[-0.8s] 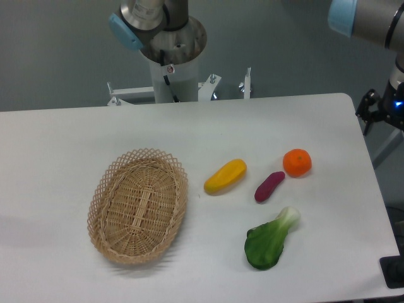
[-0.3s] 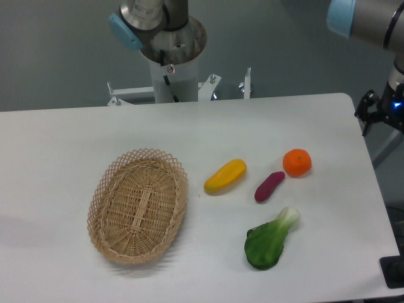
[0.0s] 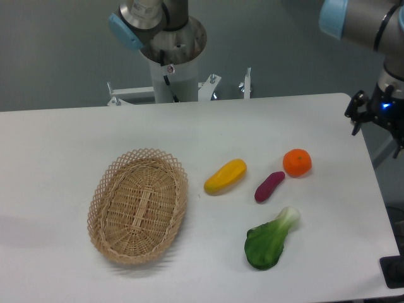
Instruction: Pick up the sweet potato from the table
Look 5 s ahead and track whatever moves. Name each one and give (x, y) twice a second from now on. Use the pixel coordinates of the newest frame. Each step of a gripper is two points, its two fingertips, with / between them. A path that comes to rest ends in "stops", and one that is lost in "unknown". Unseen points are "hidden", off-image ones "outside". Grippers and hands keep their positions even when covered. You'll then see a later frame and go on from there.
purple sweet potato: (270, 187) (270, 187) (270, 187) (270, 187) (270, 187) (270, 187) (269, 187) (274, 186) (288, 185) (305, 178) (324, 167)
gripper: (398, 153)/(358, 132) (351, 170)/(315, 151) (303, 187)/(273, 168) (286, 189)/(259, 171) (285, 188)/(258, 169) (283, 190)/(257, 171) (281, 191)/(258, 175) (274, 188)/(268, 183) (291, 189)/(285, 185) (311, 179)/(303, 174) (338, 164)/(329, 159)

